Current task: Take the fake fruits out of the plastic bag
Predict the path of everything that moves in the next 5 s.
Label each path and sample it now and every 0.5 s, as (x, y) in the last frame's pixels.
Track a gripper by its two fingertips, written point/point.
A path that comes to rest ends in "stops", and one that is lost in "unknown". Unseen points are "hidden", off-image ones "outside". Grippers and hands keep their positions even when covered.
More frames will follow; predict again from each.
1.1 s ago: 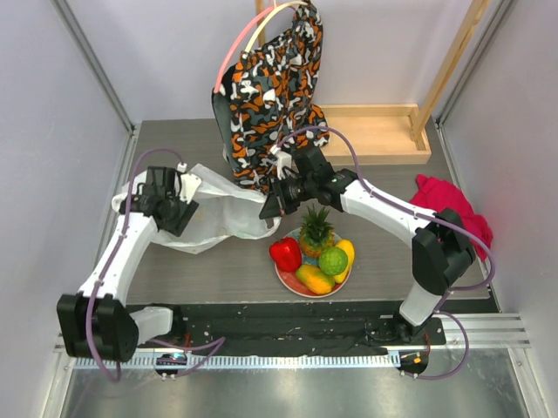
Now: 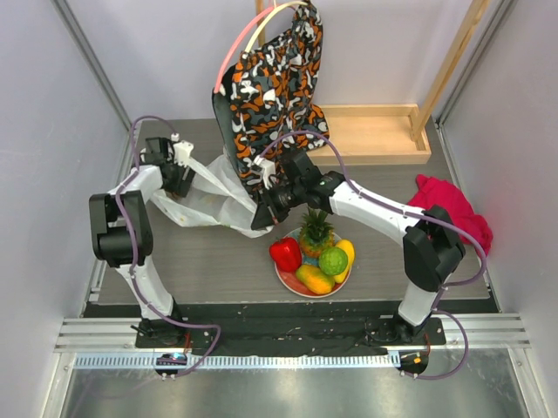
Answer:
white plastic bag: (212, 197) (206, 199) (203, 206) (200, 195) (203, 204) (203, 211) (198, 209) (195, 198) (199, 216) (211, 242) (219, 245)
orange fake peach: hidden (176, 191) (203, 206) (201, 195) (225, 218) (238, 225) (230, 214) (223, 239) (208, 233) (212, 227) (219, 226)
robot's left gripper: (164, 183)/(184, 191) (161, 189)/(174, 194) (185, 220)/(197, 228) (185, 194)/(200, 206) (207, 205)/(218, 219) (223, 224)/(231, 241) (227, 211)/(235, 230) (207, 241)/(217, 257) (190, 233)/(203, 246) (196, 229)/(209, 241) (205, 227)/(216, 239)
robot's right gripper: (253, 227)/(253, 227) (254, 229)/(254, 229) (255, 226)/(255, 226) (253, 224)/(253, 224) (246, 227)/(246, 227) (244, 225)/(244, 225) (235, 232)/(235, 232) (241, 232)/(249, 209) (253, 240)/(250, 213) (258, 235)/(253, 211) (225, 229)/(224, 208)

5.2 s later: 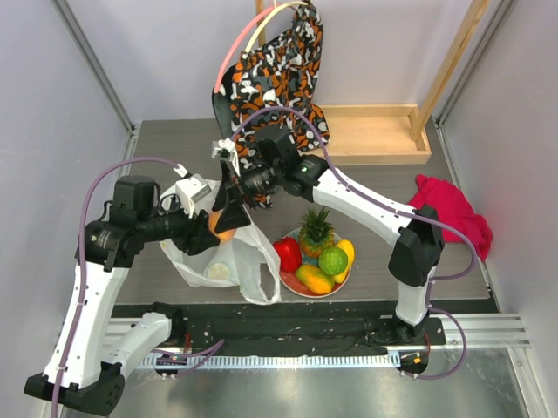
white plastic bag: (221, 246) (225, 243) (228, 240) (214, 241) (209, 240) (189, 240) (185, 240) stops
orange fake peach: (221, 226) (220, 225) (220, 224) (261, 237) (284, 232) hidden hidden hidden hidden hidden (304, 260)
robot's left gripper: (208, 228)/(219, 240) (206, 227)/(217, 240) (195, 219)/(217, 243) (158, 225)/(188, 243) (129, 246)/(160, 255) (96, 222)/(133, 224) (101, 223)/(138, 224) (105, 225)/(142, 227) (108, 226)/(144, 228) (114, 224)/(149, 226) (124, 210)/(162, 215)
robot's right gripper: (215, 230)/(213, 211) (218, 238)/(214, 219) (221, 232)/(219, 219) (268, 246)/(262, 228) (292, 240)/(281, 218) (315, 272)/(297, 255) (313, 270)/(295, 254) (315, 268)/(296, 253) (318, 270)/(292, 250) (309, 270)/(283, 248) (300, 181)/(317, 149)

